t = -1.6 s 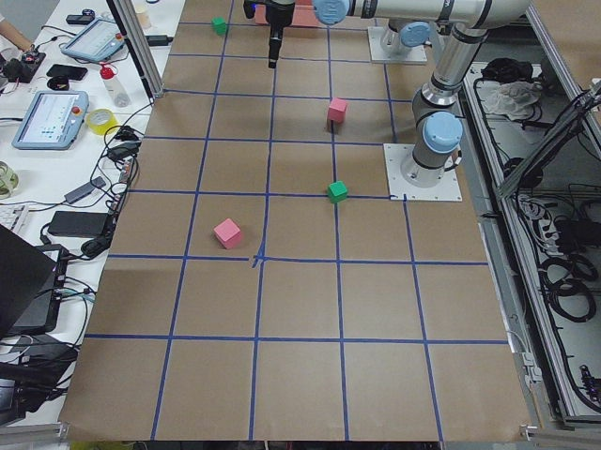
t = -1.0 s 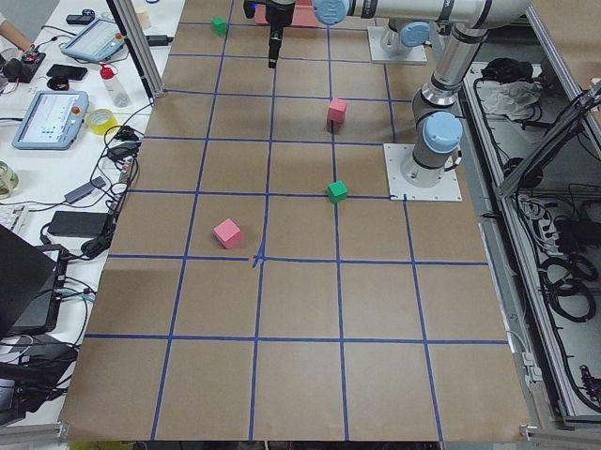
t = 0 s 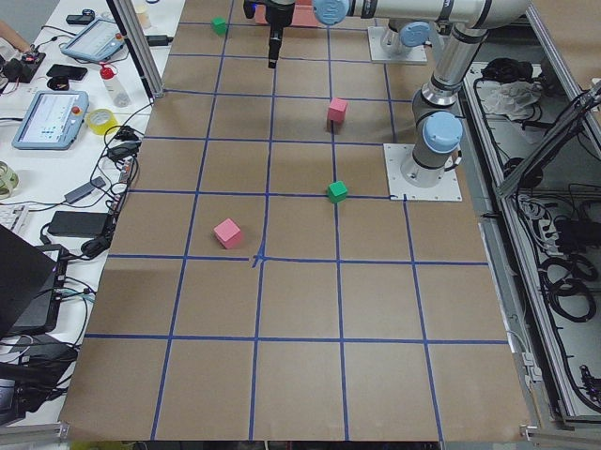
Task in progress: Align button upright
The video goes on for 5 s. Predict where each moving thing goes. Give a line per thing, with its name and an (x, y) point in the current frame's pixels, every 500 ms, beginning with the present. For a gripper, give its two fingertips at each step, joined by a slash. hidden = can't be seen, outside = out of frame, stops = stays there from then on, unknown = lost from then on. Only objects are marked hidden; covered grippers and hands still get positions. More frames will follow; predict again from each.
robot's right gripper: outside outside outside outside outside (283, 1)/outside (286, 9)/outside (288, 13)/(290, 3) (289, 15)/(291, 5) (290, 14)/(291, 9) (287, 0)/outside

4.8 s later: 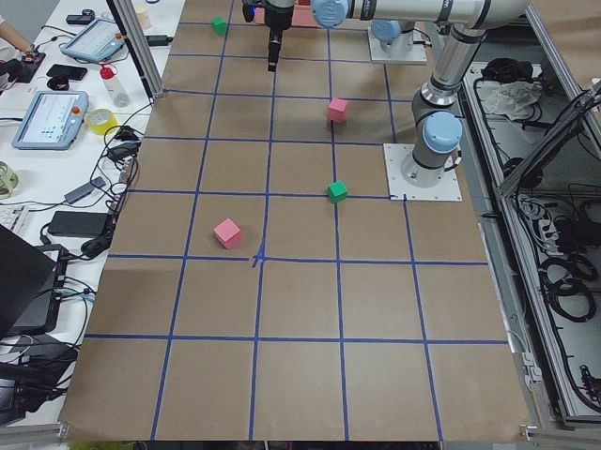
black push button with yellow cap: hidden hidden hidden hidden (254, 84) (254, 87) (253, 92) (252, 96) stops
robot's right gripper: (288, 8)/(289, 3) outside outside (258, 47)/(260, 41) (251, 83)/(251, 77) (252, 95)/(252, 90) (251, 98)/(251, 93) (249, 98)/(249, 89) (253, 77)/(252, 64) (267, 35)/(266, 21) (287, 6)/outside

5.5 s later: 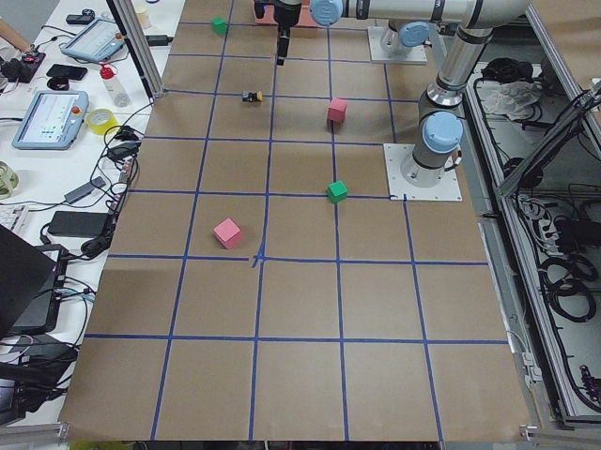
black push button with yellow cap: (252, 97) (252, 97) (252, 97) (252, 97) (252, 97) (252, 97) (252, 96) (252, 94) (252, 92) (252, 85) (253, 79)
robot's left gripper: (279, 67)/(279, 51) (271, 78)/(272, 61) (268, 93)/(270, 76) (263, 103)/(265, 86) (258, 107)/(260, 90) (253, 102)/(256, 87) (254, 105)/(258, 90) (255, 104)/(257, 95) (254, 99)/(256, 92) (253, 89)/(254, 83) (262, 82)/(262, 76)

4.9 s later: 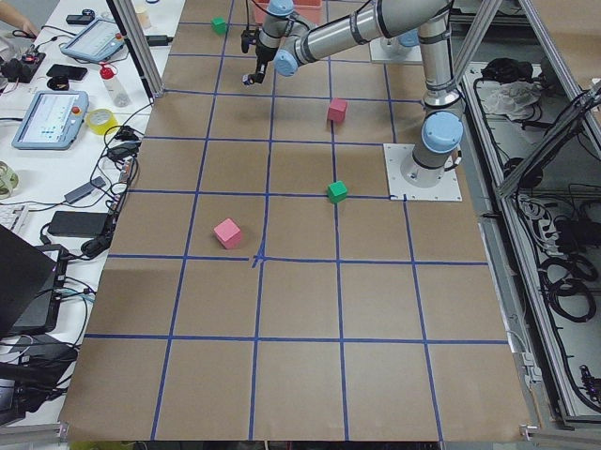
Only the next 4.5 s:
black push button with yellow cap: (252, 79) (260, 82) (268, 84) (275, 87) stops
robot's left gripper: (260, 83)/(260, 76) (271, 82)/(269, 75) (277, 82)/(273, 75) (280, 86)/(276, 80) (283, 90)/(275, 79) (280, 87)/(270, 71) (277, 82)/(270, 64) (282, 75)/(282, 57) (267, 69)/(274, 52) (263, 68)/(270, 52)

